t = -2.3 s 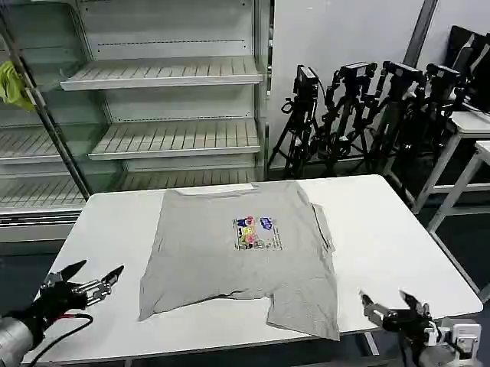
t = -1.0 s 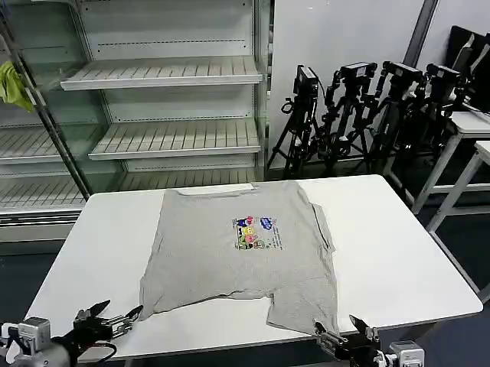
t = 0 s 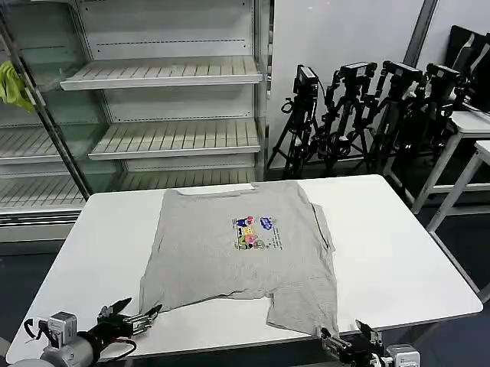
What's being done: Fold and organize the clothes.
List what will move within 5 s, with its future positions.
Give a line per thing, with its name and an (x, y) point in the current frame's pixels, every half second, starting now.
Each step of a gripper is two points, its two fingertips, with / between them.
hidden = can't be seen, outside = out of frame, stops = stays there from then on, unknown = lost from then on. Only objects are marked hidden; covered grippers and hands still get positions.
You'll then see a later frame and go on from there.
gray printed T-shirt: (242, 250) (242, 250) (242, 250) (242, 250) (242, 251) (243, 246) (243, 239) (243, 232) (241, 226) stops
robot's left gripper: (134, 296)/(160, 300) (140, 301)/(156, 305) (147, 307)/(151, 307) (148, 310)/(150, 310) (146, 302)/(148, 302) (144, 285)/(145, 285) (149, 265)/(151, 266) (154, 241)/(155, 241) (155, 233)/(156, 233) (151, 229)/(152, 229) (140, 227)/(163, 231)
robot's right gripper: (323, 323)/(354, 319) (320, 325)/(348, 321) (327, 331)/(327, 331) (326, 337)/(326, 337) (333, 322)/(333, 322) (346, 281)/(346, 281) (340, 248)/(340, 248) (335, 227)/(335, 227) (327, 210)/(327, 210) (315, 205)/(315, 205) (303, 209)/(326, 203)

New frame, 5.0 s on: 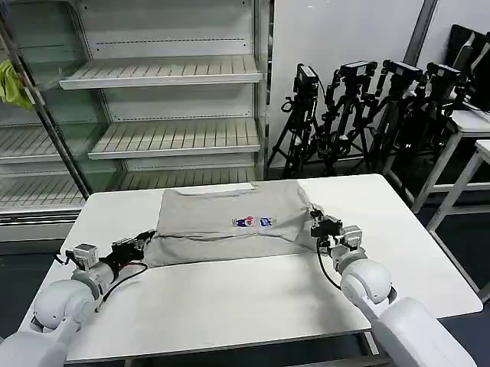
gray printed T-shirt: (238, 224) (238, 224) (238, 224) (238, 224) (238, 224) (238, 224) (238, 225) (240, 230) (244, 242) (247, 255) (250, 269)
robot's left gripper: (140, 227)/(163, 231) (125, 225)/(149, 229) (138, 247)/(162, 250) (147, 253)/(171, 257) (153, 256)/(166, 258) (159, 258)/(160, 258) (159, 259)/(160, 260) (157, 265)/(159, 265) (152, 278)/(153, 279) (144, 300)/(146, 300) (144, 314)/(145, 314)
robot's right gripper: (303, 209)/(326, 203) (319, 217)/(344, 211) (318, 243)/(344, 237) (314, 249)/(339, 244) (316, 250)/(329, 247) (323, 251)/(323, 251) (324, 252)/(324, 252) (331, 257)/(331, 257) (349, 270)/(349, 270) (357, 289)/(357, 289) (365, 299)/(365, 299)

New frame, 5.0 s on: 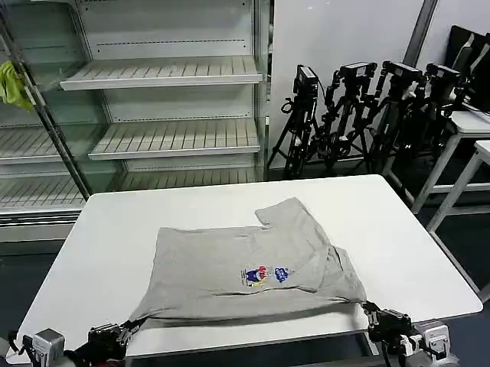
gray printed T-shirt: (250, 269) (256, 276) (256, 281) stops
robot's left gripper: (144, 314)/(145, 314) (131, 316)/(159, 326) (126, 312)/(155, 323) (118, 264)/(146, 273) (125, 234)/(150, 238) (138, 226)/(161, 229) (155, 230)/(177, 234) (163, 230)/(184, 235) (160, 227)/(181, 232) (162, 232)/(177, 236) (167, 235)/(173, 236)
robot's right gripper: (365, 299)/(365, 299) (355, 305)/(385, 296) (356, 298)/(387, 288) (356, 243)/(385, 235) (334, 202)/(358, 198) (300, 192)/(322, 189) (284, 195)/(304, 192) (283, 197)/(303, 194) (286, 198)/(306, 194) (285, 202)/(305, 198) (291, 204)/(299, 202)

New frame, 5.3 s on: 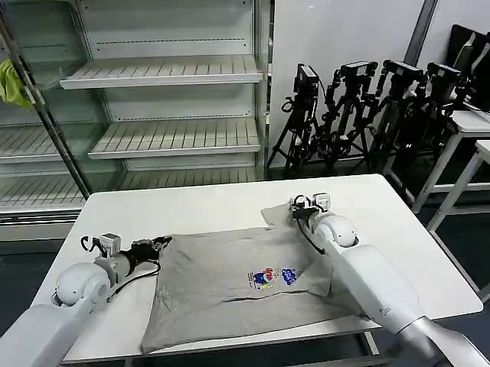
gray printed T-shirt: (256, 281) (256, 281) (256, 280) (256, 280) (256, 281) (257, 287) (257, 292) (258, 295) (259, 298) stops
robot's left gripper: (167, 236)/(171, 237) (168, 237)/(170, 238) (169, 232)/(170, 233) (161, 231)/(162, 231) (157, 239)/(159, 239) (161, 252)/(163, 253) (158, 254)/(159, 255) (160, 265)/(161, 265) (158, 282)/(159, 283) (152, 291)/(176, 304) (141, 279)/(167, 292)
robot's right gripper: (296, 205)/(296, 205) (298, 204)/(298, 204) (299, 198)/(299, 198) (309, 199)/(309, 199) (335, 202)/(335, 202) (344, 223)/(344, 223) (342, 232)/(342, 232) (343, 240)/(343, 240) (346, 251)/(346, 251) (338, 261)/(363, 250) (347, 246)/(374, 235)

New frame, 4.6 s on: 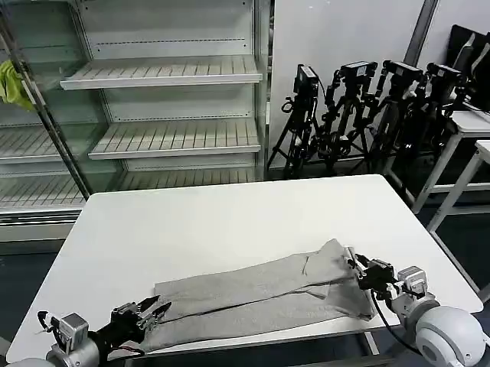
gray printed T-shirt: (260, 298) (260, 298) (260, 298) (261, 298) (256, 298) (229, 297) (202, 295) (184, 294) (203, 295) (221, 295) (228, 295)
robot's left gripper: (152, 292)/(176, 305) (139, 279)/(166, 290) (146, 294)/(172, 301) (165, 310)/(174, 313) (173, 315)/(174, 315) (166, 311)/(168, 312) (123, 294)/(124, 294) (80, 281)/(81, 281) (125, 269)/(126, 269) (187, 269)/(188, 270) (219, 266)/(220, 267)
robot's right gripper: (339, 261)/(364, 250) (350, 237)/(378, 225) (358, 208)/(391, 197) (361, 201)/(396, 190) (361, 203)/(397, 193) (360, 202)/(396, 191) (354, 199)/(389, 189) (350, 199)/(384, 189) (372, 189)/(408, 179) (400, 186)/(438, 176) (411, 190)/(450, 181)

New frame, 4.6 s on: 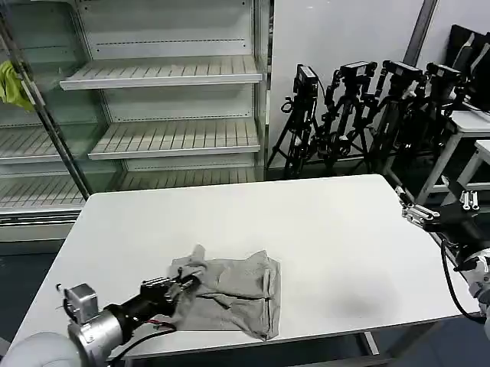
gray printed T-shirt: (225, 295) (228, 295) (230, 295) (230, 295) (230, 295) (230, 295) (230, 295) (230, 295) (223, 293) (185, 282) (143, 269)
robot's left gripper: (196, 269)/(197, 270) (223, 265)/(224, 266) (227, 264)/(251, 279) (231, 264)/(255, 280) (212, 258)/(237, 274) (175, 274)/(199, 284) (171, 286)/(194, 294) (186, 291)/(187, 291) (189, 288)/(190, 289) (154, 274)/(155, 274) (68, 249)/(69, 249)
robot's right gripper: (403, 187)/(442, 177) (412, 191)/(451, 182) (412, 195)/(451, 186) (410, 198)/(448, 190) (406, 196)/(444, 188) (403, 192)/(441, 183) (404, 191)/(443, 182) (405, 191)/(445, 182) (407, 189)/(446, 181) (401, 183)/(440, 174) (401, 172)/(441, 163)

